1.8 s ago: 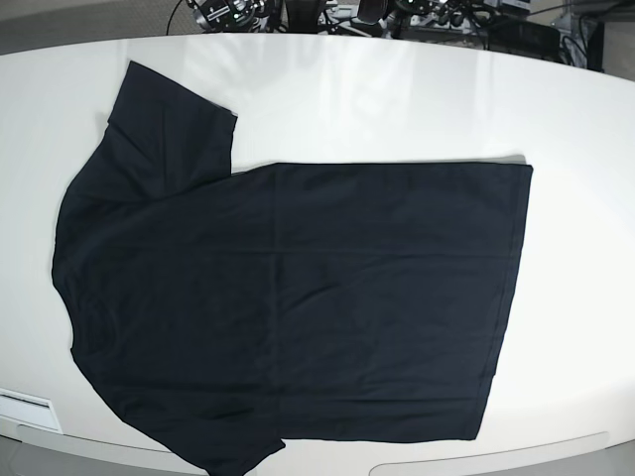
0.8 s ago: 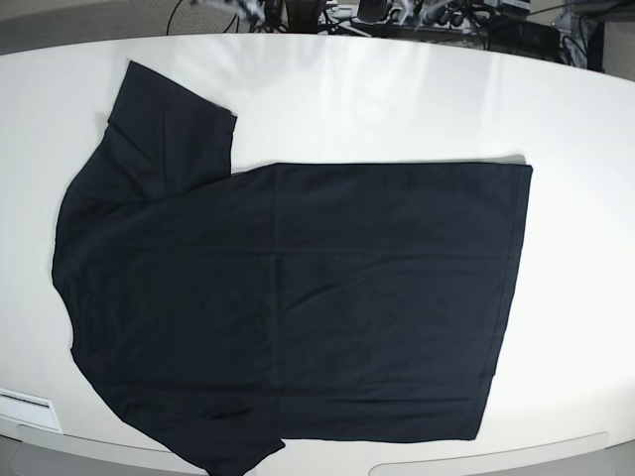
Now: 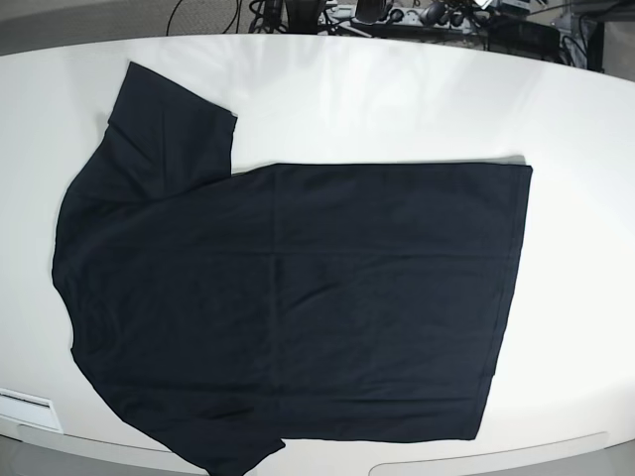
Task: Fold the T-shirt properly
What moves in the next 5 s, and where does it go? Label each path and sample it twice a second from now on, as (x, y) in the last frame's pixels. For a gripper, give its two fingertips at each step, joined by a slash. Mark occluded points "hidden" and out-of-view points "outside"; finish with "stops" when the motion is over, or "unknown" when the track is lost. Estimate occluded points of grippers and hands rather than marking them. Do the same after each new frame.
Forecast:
black T-shirt: (272, 288) (272, 288) (272, 288) (272, 288) (272, 288) (272, 288) (280, 254) (284, 217) (277, 219) (269, 224) (270, 235)
robot's left gripper: outside (476, 53)/(475, 52) (483, 134)/(483, 134) (506, 161)/(500, 123) (490, 158)/(490, 152) (490, 157)/(490, 155) (497, 141)/(498, 139) (514, 71)/(515, 69) (516, 77)/(517, 75) (510, 166)/(510, 164) (502, 189)/(501, 187)
robot's right gripper: outside (155, 7)/(153, 8) (189, 83)/(188, 84) (195, 87)/(193, 88) (195, 86)/(182, 96) (188, 81)/(161, 101) (148, 105)/(145, 107) (146, 39)/(143, 42) outside (104, 79)/(102, 82) (115, 174)/(112, 177)

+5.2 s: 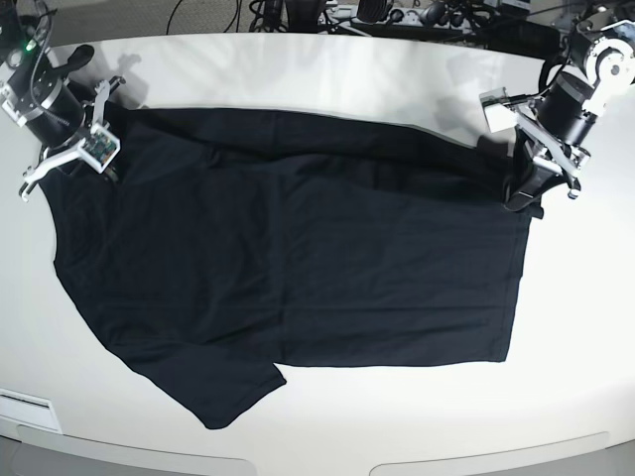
black T-shirt: (271, 239) (272, 244) (272, 247) (273, 249) (273, 249) (273, 245) (283, 208) (281, 177) (278, 165) stops
robot's left gripper: (501, 198)/(500, 196) (500, 196)/(500, 194) (498, 199)/(497, 197) (525, 211)/(516, 202) (484, 222)/(484, 221) (450, 194)/(449, 193) (463, 120)/(463, 119) (461, 86)/(461, 85) (467, 102)/(466, 102) (506, 233)/(506, 233) (557, 276)/(557, 276)
robot's right gripper: (123, 179)/(120, 182) (118, 212)/(116, 215) (107, 215)/(105, 217) (127, 244)/(103, 264) (130, 209)/(128, 210) (118, 173)/(117, 174) (130, 117)/(129, 118) (113, 76)/(111, 77) (97, 86)/(95, 87) (73, 136)/(62, 142) (74, 136)/(62, 143)

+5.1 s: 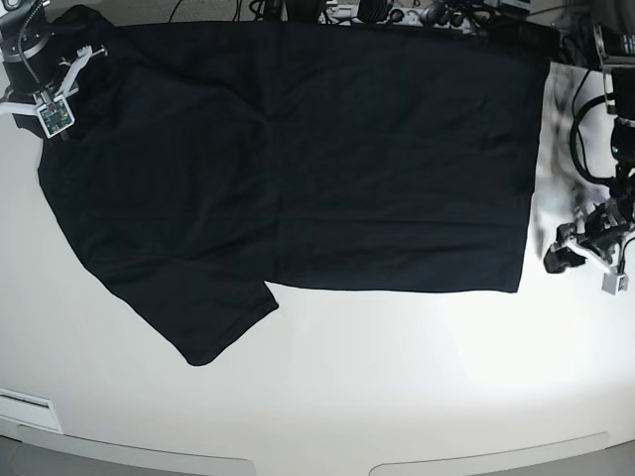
black T-shirt: (278, 165) (278, 165) (278, 165) (278, 164) (278, 164) (279, 161) (286, 149) (287, 134) (280, 118) stops
robot's left gripper: (560, 269)/(548, 271) (495, 268)/(478, 270) (486, 262)/(485, 262) (486, 262)/(485, 262) (485, 261)/(484, 261) (486, 281)/(485, 281) (485, 273)/(485, 273) (517, 244)/(517, 243) (499, 187)/(499, 186) (500, 149)/(488, 128) (499, 152)/(486, 131)
robot's right gripper: (74, 137)/(62, 143) (76, 141)/(64, 148) (76, 239)/(52, 246) (93, 286)/(81, 281) (140, 291)/(137, 289) (124, 327)/(121, 327) (117, 251)/(115, 253) (111, 215)/(109, 217) (105, 188)/(104, 190) (110, 183)/(92, 204) (129, 244)/(103, 253)

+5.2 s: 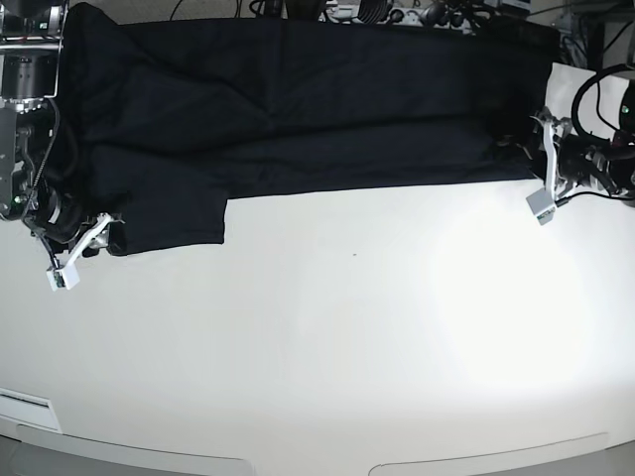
black T-shirt: (278, 114) (281, 112) (283, 110) (284, 109) (284, 109) (284, 109) (289, 108) (295, 106) (295, 106) (295, 106) (291, 114)
robot's left gripper: (499, 152)/(486, 131) (497, 157)/(484, 136) (497, 158)/(484, 138) (497, 158)/(484, 138) (497, 159)/(484, 138) (496, 190)/(495, 188) (503, 144)/(503, 142) (513, 166)/(501, 137) (532, 189)/(515, 150) (542, 188)/(530, 152) (517, 96)/(516, 95)
robot's right gripper: (133, 239)/(109, 244) (177, 249)/(175, 250) (192, 154)/(191, 157) (176, 58)/(176, 60) (172, 55)/(160, 90) (145, 156)/(143, 157) (137, 149)/(136, 150) (137, 149)/(135, 150) (139, 147)/(133, 152) (139, 148)/(133, 152) (140, 163)/(136, 166)

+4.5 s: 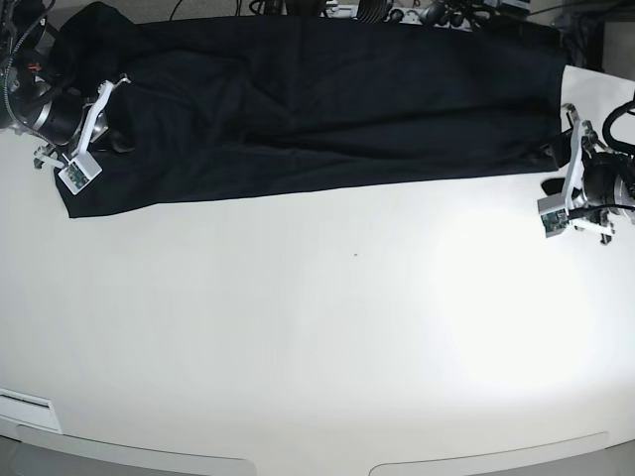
black T-shirt: (295, 106) (291, 114) (288, 122) (287, 138) (285, 156) (282, 177) (278, 185) stops
robot's left gripper: (542, 188)/(530, 152) (517, 96)/(516, 95) (499, 115)/(499, 115) (502, 169)/(502, 168) (498, 160)/(497, 159) (496, 182)/(495, 181) (520, 226)/(519, 226) (582, 206)/(573, 208) (532, 213)/(513, 213) (483, 215)/(466, 216) (478, 215)/(476, 216)
robot's right gripper: (139, 148)/(133, 152) (140, 163)/(136, 166) (147, 146)/(146, 147) (133, 219)/(132, 220) (151, 166)/(150, 166) (136, 206)/(135, 207) (131, 239)/(130, 240) (67, 259)/(61, 261) (34, 265)/(28, 267) (34, 265)/(28, 267) (54, 262)/(53, 262)

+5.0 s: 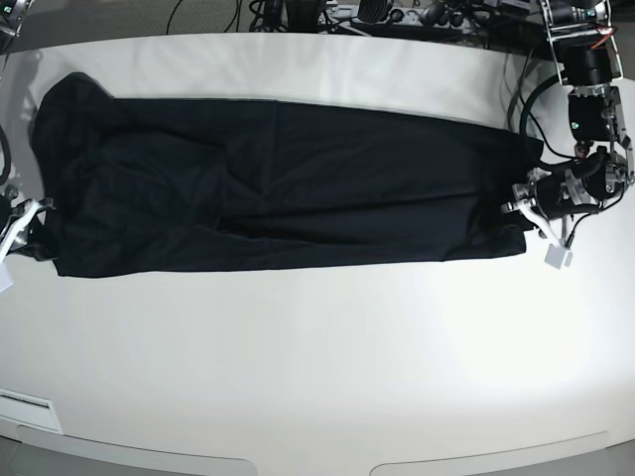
black T-shirt: (278, 185) (270, 187) (250, 189) (222, 191) (214, 191) stops
robot's left gripper: (478, 215)/(476, 216) (481, 221)/(479, 221) (421, 229)/(420, 228) (339, 256)/(338, 254) (311, 254)/(309, 253) (268, 254)/(252, 239) (248, 271)/(247, 270) (358, 256)/(357, 256) (286, 192)/(285, 192) (214, 206)/(214, 205) (323, 184)/(322, 183)
robot's right gripper: (54, 262)/(53, 262) (112, 216)/(111, 216) (117, 216)/(116, 217) (120, 216)/(119, 216) (124, 215)/(123, 215) (130, 212)/(129, 212) stops

